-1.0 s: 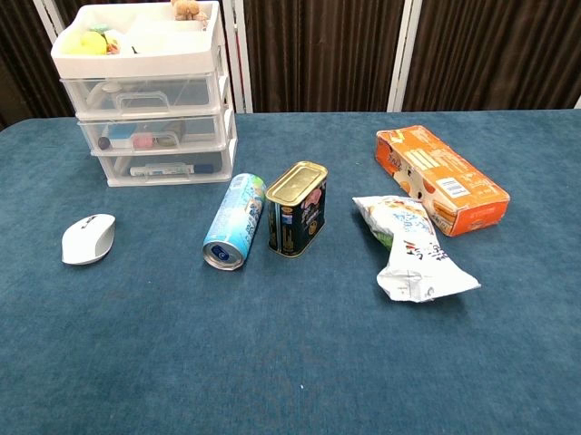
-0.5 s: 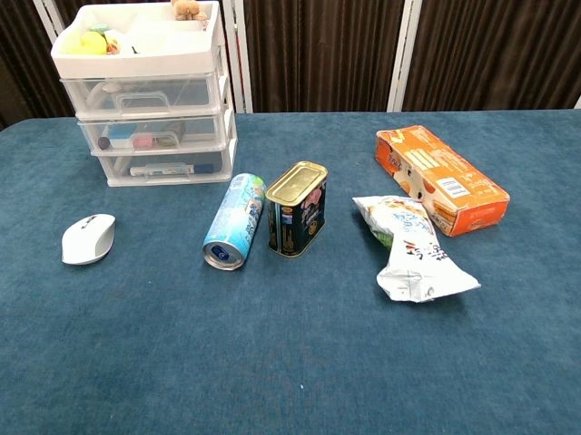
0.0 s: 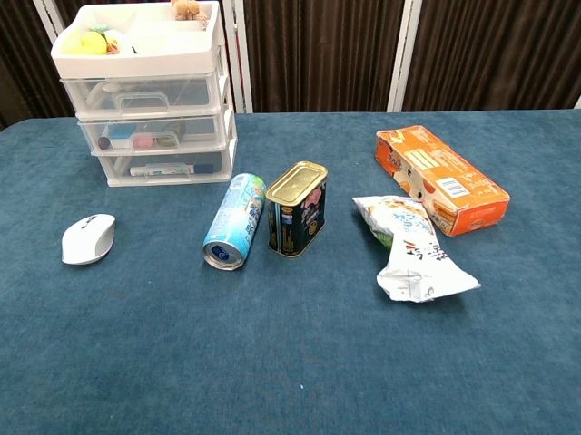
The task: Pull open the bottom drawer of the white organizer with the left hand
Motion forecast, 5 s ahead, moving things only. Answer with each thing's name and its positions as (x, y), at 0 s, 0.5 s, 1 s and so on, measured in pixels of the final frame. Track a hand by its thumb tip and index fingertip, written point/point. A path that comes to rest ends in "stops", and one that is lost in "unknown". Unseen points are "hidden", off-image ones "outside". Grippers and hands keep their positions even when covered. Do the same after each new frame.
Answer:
black five-fingered robot hand: outside outside (96, 169)/(109, 153) (136, 175)/(141, 164) (153, 183)/(155, 175) (163, 177)/(163, 171) (176, 178)/(174, 172) (183, 182)/(183, 173) (189, 180)/(186, 172) (192, 177)/(186, 169) (194, 179)/(188, 171)

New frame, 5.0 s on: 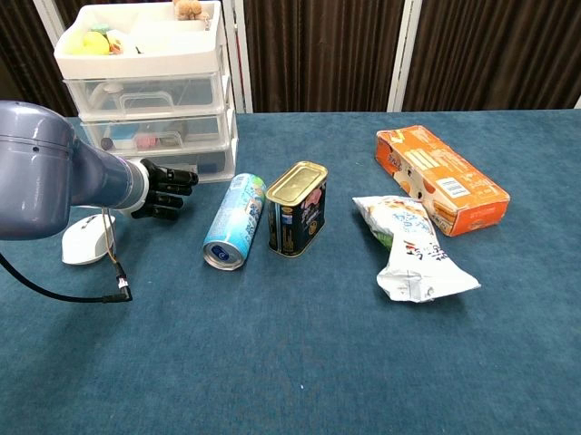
clear bottom drawer: (169, 160) (173, 170) (172, 177) (172, 188) (172, 188) (172, 188) (172, 190) (174, 199) (178, 208) (181, 214) (181, 216)
white drawer organizer: (153, 94) (158, 98) (157, 100) (158, 105) (158, 105) (158, 105) (158, 105) (156, 109) stops
light blue drink can: (234, 221) (234, 221) (238, 226) (244, 236) (244, 236) (244, 236) (244, 236) (240, 246) (237, 256) (237, 265) (237, 266)
white marker with blue cap: (174, 169) (181, 181) (181, 181) (184, 182) (183, 189) (183, 190) (183, 193) (184, 191) (187, 216) (189, 229) (188, 233)
black five-fingered robot hand: (194, 179)/(188, 171) (196, 192)/(199, 185) (184, 195)/(193, 192) (169, 204)/(189, 200) (164, 198)/(187, 191) (148, 172)/(168, 163) (153, 205)/(168, 196) (156, 218)/(172, 204) (159, 226)/(177, 213) (164, 231)/(184, 218) (169, 246)/(182, 197)

